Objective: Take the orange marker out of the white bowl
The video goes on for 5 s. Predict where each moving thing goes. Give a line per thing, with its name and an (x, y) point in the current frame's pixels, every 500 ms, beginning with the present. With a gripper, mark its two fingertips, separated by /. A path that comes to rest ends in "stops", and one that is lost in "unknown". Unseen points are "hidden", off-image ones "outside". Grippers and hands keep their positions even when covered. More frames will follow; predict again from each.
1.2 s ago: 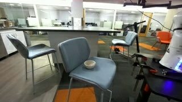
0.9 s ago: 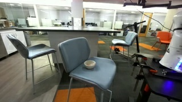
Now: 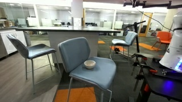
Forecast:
orange marker: (91, 65) (91, 65) (91, 65) (91, 65) (91, 65) (91, 65) (91, 65) (91, 65) (91, 64) (90, 63) (90, 60)
gripper: (133, 8)/(135, 7) (116, 20)/(117, 20) (104, 32)/(103, 33) (98, 40)/(96, 41) (95, 47)/(93, 48) (93, 54)/(91, 57) (91, 58)/(89, 61) (91, 62)/(90, 64) (92, 64)/(91, 66) (90, 64)/(90, 64) (89, 60)/(89, 61)

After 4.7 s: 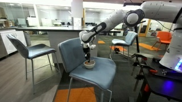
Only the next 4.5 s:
orange marker: (90, 62) (91, 59) (94, 59) (102, 57) (104, 54) (104, 55) (103, 58) (103, 64) (103, 67) (103, 67)
gripper: (89, 62)/(89, 62) (90, 60)/(90, 60) (93, 59)/(93, 60) (103, 58)/(103, 59) (108, 55)/(107, 55) (103, 54)/(103, 54) (103, 59)/(102, 59) (103, 62)/(102, 62) (104, 60)/(99, 61) unknown

